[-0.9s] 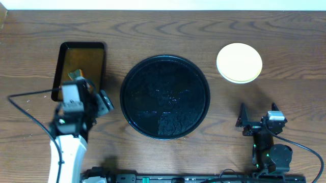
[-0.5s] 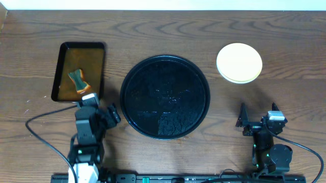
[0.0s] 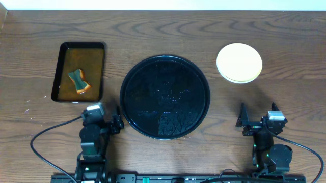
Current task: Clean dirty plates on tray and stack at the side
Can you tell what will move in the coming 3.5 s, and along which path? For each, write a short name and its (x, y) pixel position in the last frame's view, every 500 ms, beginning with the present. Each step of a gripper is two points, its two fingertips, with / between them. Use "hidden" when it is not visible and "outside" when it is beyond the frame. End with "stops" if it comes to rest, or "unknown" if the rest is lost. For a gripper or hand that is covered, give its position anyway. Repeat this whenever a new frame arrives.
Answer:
robot's left gripper: (98, 110)/(117, 107) (100, 108)/(121, 109) (95, 103)/(118, 104) stops

